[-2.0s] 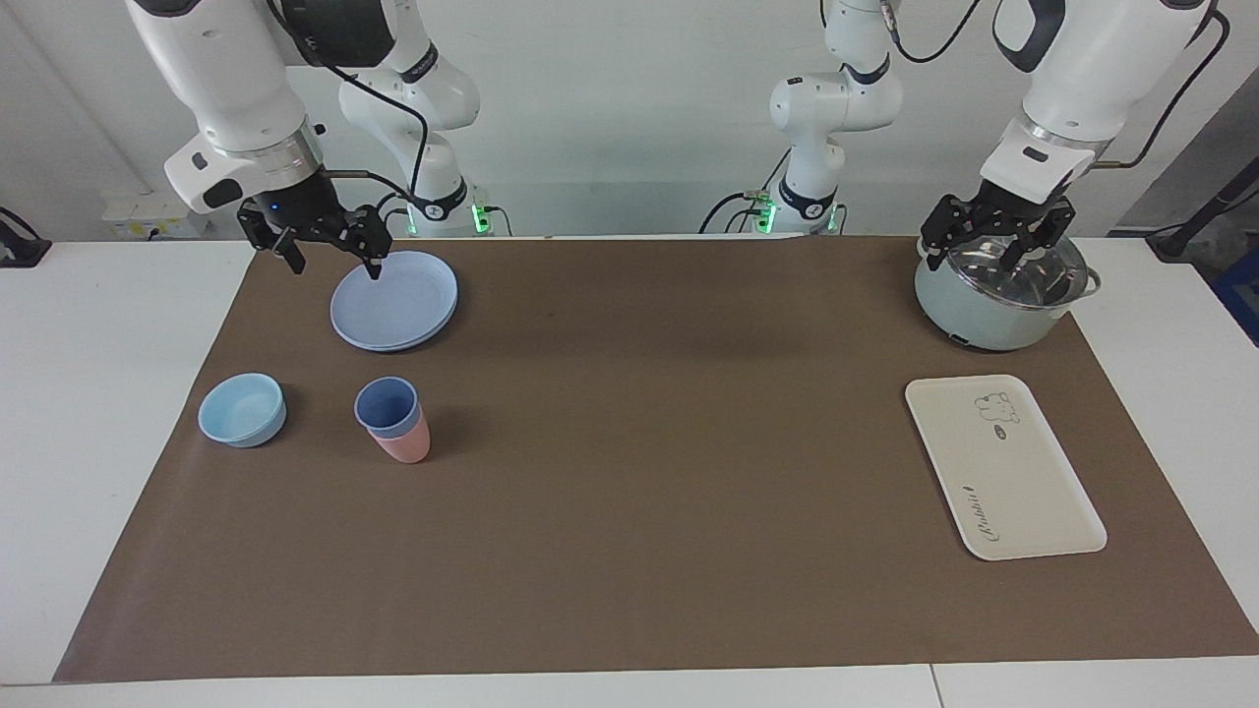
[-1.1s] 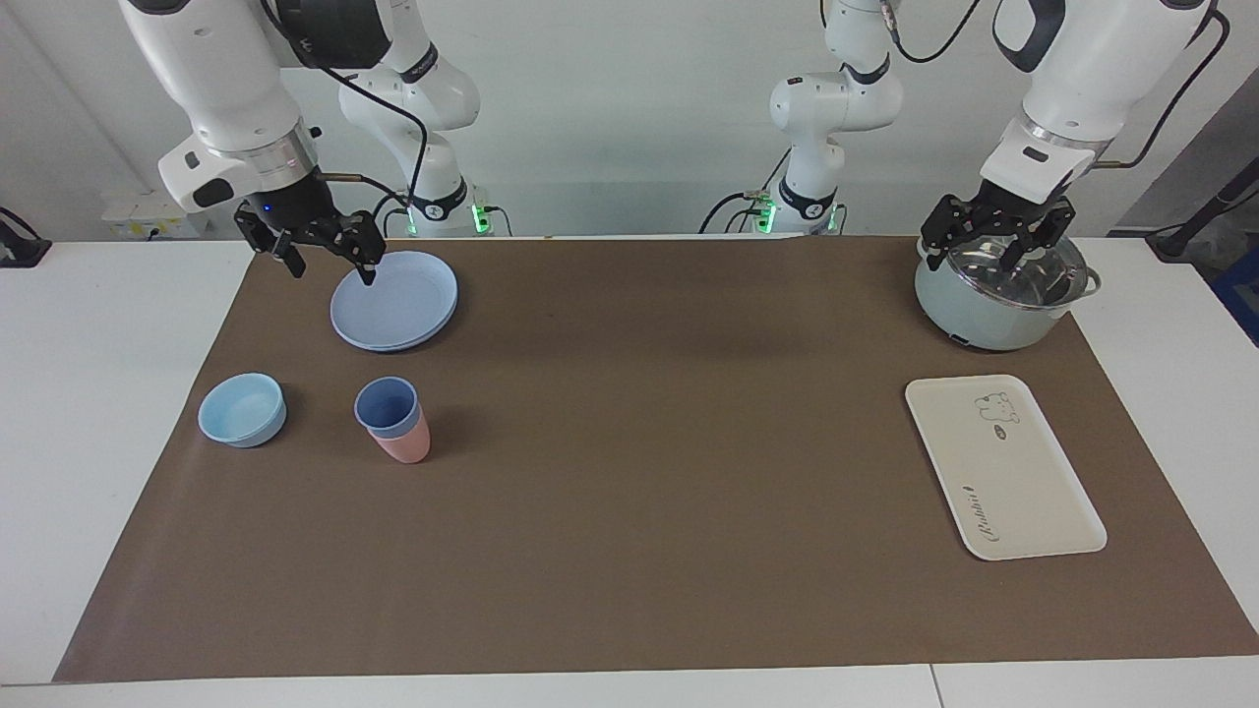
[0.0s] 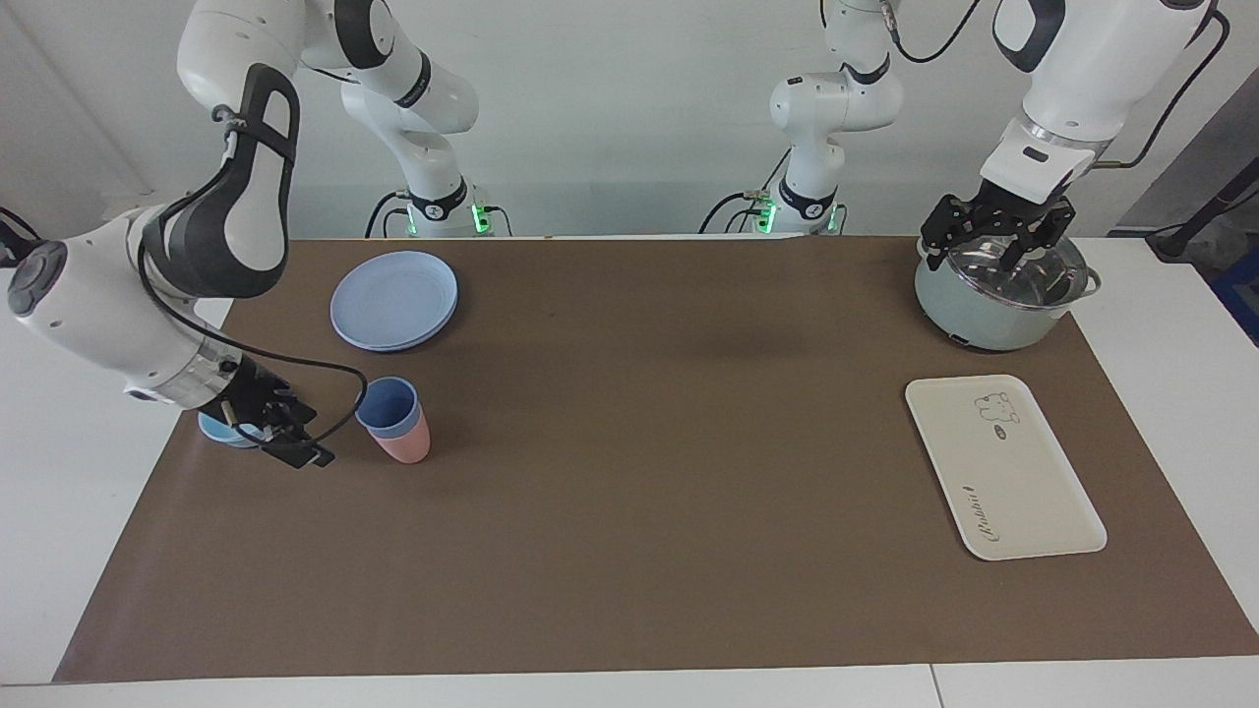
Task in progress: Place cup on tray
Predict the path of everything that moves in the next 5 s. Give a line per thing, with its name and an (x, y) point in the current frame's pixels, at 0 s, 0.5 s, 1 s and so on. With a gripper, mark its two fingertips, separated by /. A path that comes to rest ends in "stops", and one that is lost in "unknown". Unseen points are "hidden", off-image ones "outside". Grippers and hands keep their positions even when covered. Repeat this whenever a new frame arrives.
blue cup: (391, 415) (391, 415) (391, 415) (406, 412) (426, 386) (454, 375) (562, 353) (644, 312) (674, 305) (670, 309) (667, 312)
pink cup: (397, 429) (397, 429) (397, 429) (412, 424) (434, 398) (461, 388) (562, 370) (638, 336) (666, 331) stops
robot's right gripper: (313, 421)/(329, 461) (340, 454)/(352, 496) (383, 433)/(395, 474) (408, 420)/(416, 459) (432, 389)/(443, 424) (456, 380)/(468, 414) (550, 369)/(559, 408) (626, 326)/(639, 362) (654, 320)/(664, 358) stops

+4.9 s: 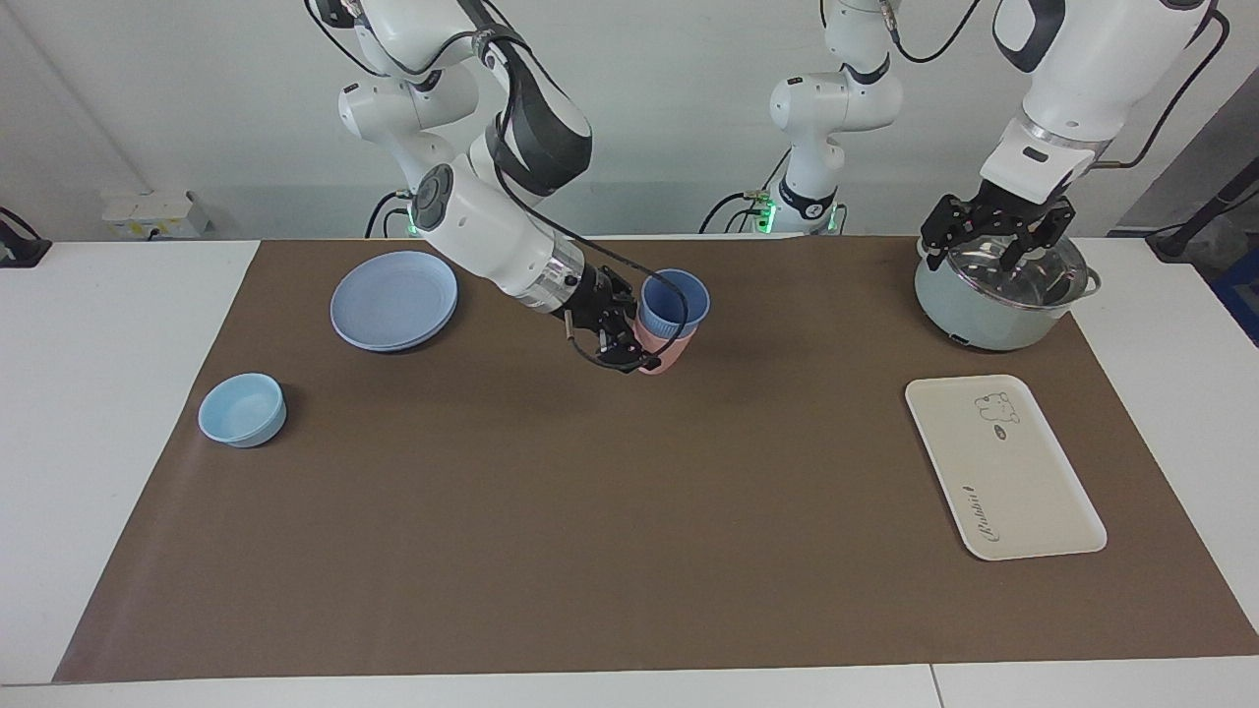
blue cup: (669, 311) (661, 317) (659, 317) (661, 318) (666, 309) (706, 273) (897, 324) (1012, 394) (1027, 422) (1013, 427) (1013, 427)
pink cup: (663, 336) (655, 340) (653, 340) (653, 340) (653, 340) (653, 340) (583, 373) (458, 401) (404, 417) (390, 425) (388, 427)
robot's left gripper: (937, 265)/(1005, 265) (885, 285)/(943, 275) (726, 302)/(774, 297) (678, 326)/(703, 323) (689, 316)/(693, 315) (735, 269)/(739, 269) (933, 315)/(936, 315) (1083, 393)/(1086, 392) (1040, 420)/(1042, 419) (1043, 419)/(1073, 409) (1020, 339)/(1084, 334)
robot's right gripper: (650, 324)/(656, 364) (641, 329)/(646, 369) (640, 329)/(645, 369) (639, 330)/(645, 370) (636, 333)/(642, 372) (638, 330)/(644, 370) (578, 365)/(577, 407) (458, 395)/(453, 435) (399, 412)/(392, 450) (395, 418)/(388, 457) (367, 423)/(358, 466)

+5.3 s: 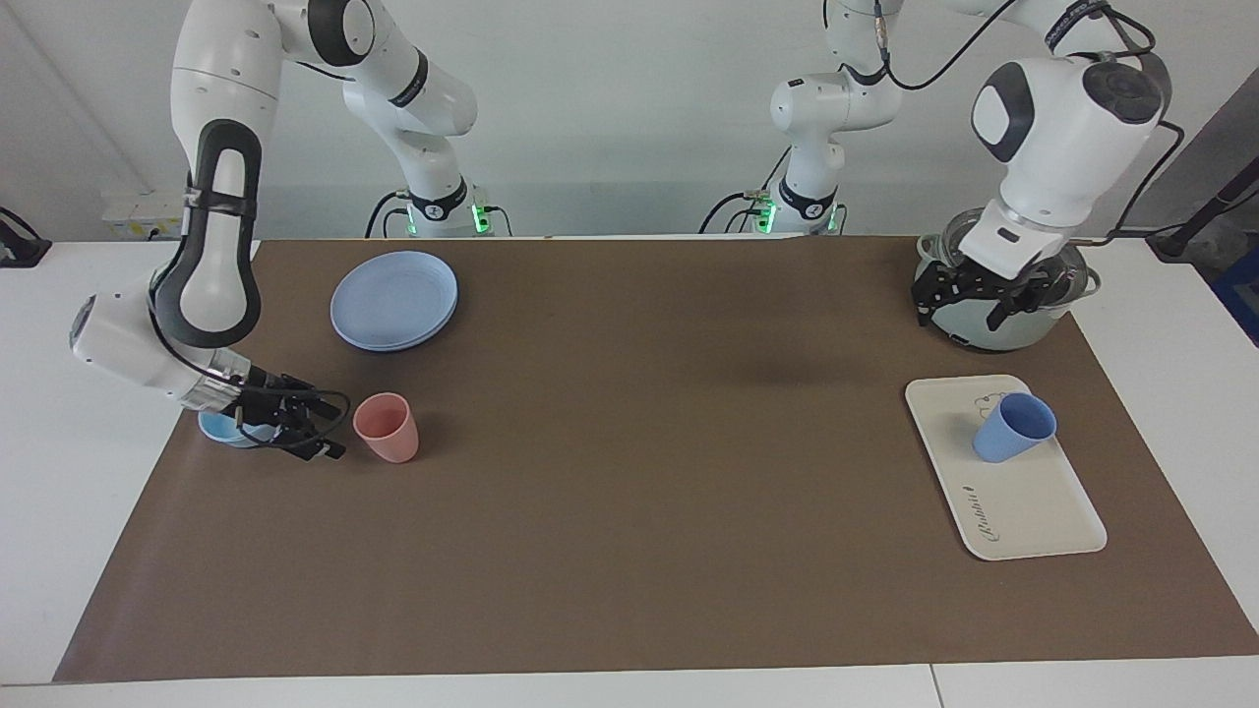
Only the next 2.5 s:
robot's left gripper: (930, 322)/(994, 325) (865, 310)/(929, 315) (926, 256)/(997, 257) (939, 258)/(1011, 259) (930, 260)/(1001, 261) (927, 259)/(998, 261)
robot's right gripper: (339, 419)/(344, 454) (287, 379)/(326, 402) (338, 338)/(392, 349) (362, 314)/(425, 317) (317, 276)/(387, 278) (306, 273)/(378, 275)

